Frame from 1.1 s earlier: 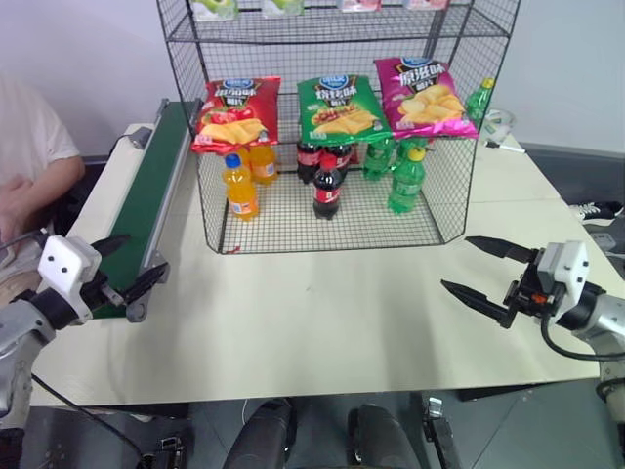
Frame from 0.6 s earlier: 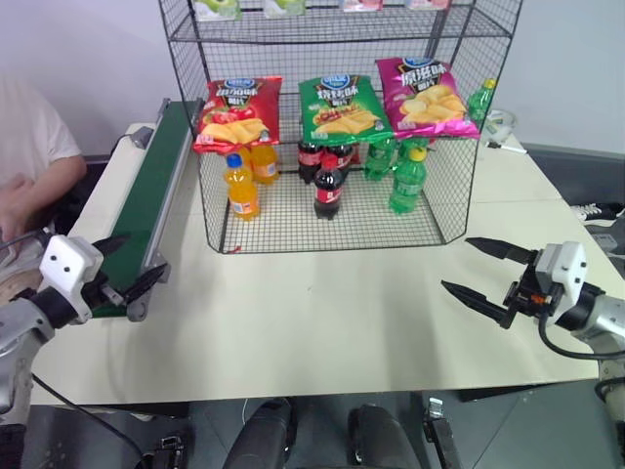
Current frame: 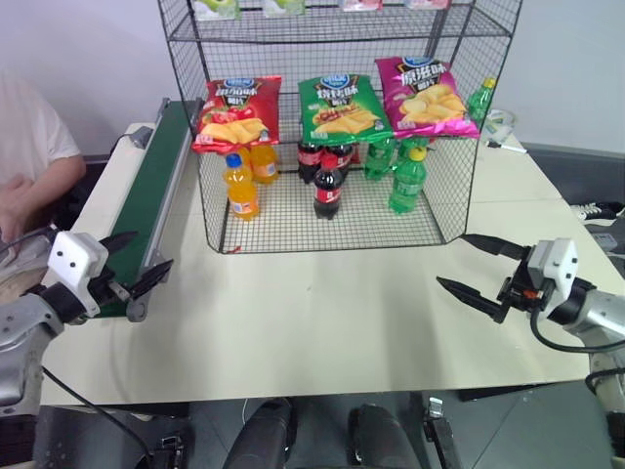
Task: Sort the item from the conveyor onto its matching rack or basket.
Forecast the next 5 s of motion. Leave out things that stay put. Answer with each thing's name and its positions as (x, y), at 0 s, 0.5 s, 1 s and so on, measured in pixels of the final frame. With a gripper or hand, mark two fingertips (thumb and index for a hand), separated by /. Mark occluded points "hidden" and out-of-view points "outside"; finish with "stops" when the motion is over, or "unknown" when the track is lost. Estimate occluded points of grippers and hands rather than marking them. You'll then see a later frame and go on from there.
red chip bag: (237, 114) (237, 114) (208, 95) (172, 70) (149, 63) (172, 116) (165, 132) (157, 152) (146, 175) (135, 202) (123, 233)
left gripper: (139, 232)/(174, 259) (141, 230)/(176, 257) (146, 230)/(181, 257) (153, 233)/(187, 260) (157, 235)/(190, 261) (147, 232)/(183, 259) (134, 244)/(171, 271) (92, 274)/(129, 305) (55, 303)/(90, 334) (59, 309)/(92, 338) (63, 306)/(96, 334)
right gripper: (459, 235)/(436, 278) (459, 236)/(436, 278) (457, 233)/(433, 274) (454, 233)/(431, 273) (452, 232)/(428, 272) (445, 234)/(423, 276) (410, 248)/(396, 293) (372, 254)/(365, 300) (365, 258)/(359, 305) stops
hand on the left: (19, 175)/(25, 186) outside (48, 102)/(58, 114) (94, 78)/(102, 86) (136, 71)/(145, 79) (135, 123)/(149, 140) (26, 140)/(40, 155) (27, 166)/(36, 177) (26, 171)/(34, 180) (14, 186)/(22, 196) (7, 196)/(13, 206)
hand on the right: (2, 225)/(13, 254) (0, 239)/(2, 261) (0, 241)/(2, 264) (0, 240)/(3, 264) (0, 239)/(3, 263) (0, 239)/(3, 261) (1, 229)/(4, 254) (4, 211)/(2, 238) (3, 210)/(0, 232) stops

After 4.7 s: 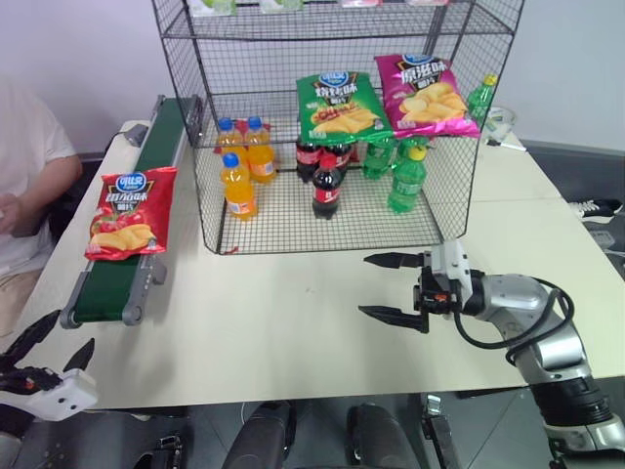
red chip bag: (131, 213) (118, 246) (104, 284) (102, 289) (118, 258) (173, 166) (227, 114) (240, 109) (235, 110) stops
left gripper: (61, 310)/(94, 338) (65, 303)/(98, 331) (74, 299)/(102, 330) (87, 299)/(100, 316) (110, 263)/(112, 271) (160, 162)/(164, 171) (217, 108)/(220, 116) (236, 106)/(239, 113) (226, 101)/(241, 124) (200, 146)/(223, 171) (173, 191)/(205, 217)
right gripper: (363, 259)/(357, 307) (364, 258)/(357, 306) (364, 258)/(358, 305) (366, 257)/(359, 303) (380, 236)/(365, 280) (406, 205)/(376, 244) (411, 191)/(375, 226) (409, 187)/(372, 222) (409, 191)/(373, 228) (414, 204)/(382, 242) (420, 216)/(392, 255)
hand on the left: (8, 194)/(15, 204) (7, 196)/(12, 207) (4, 201)/(8, 214) (3, 203)/(7, 215) (2, 204)/(6, 216) (2, 206)/(4, 219) (2, 206)/(4, 219) (2, 204)/(6, 215) (4, 195)/(10, 205) outside outside
hand on the right: (2, 206)/(0, 230) (2, 205)/(0, 230) (2, 205)/(0, 230) (2, 205)/(0, 231) (2, 206)/(0, 232) (2, 208)/(0, 234) (2, 208)/(0, 234) (3, 205)/(0, 231) (9, 193)/(0, 219) outside outside

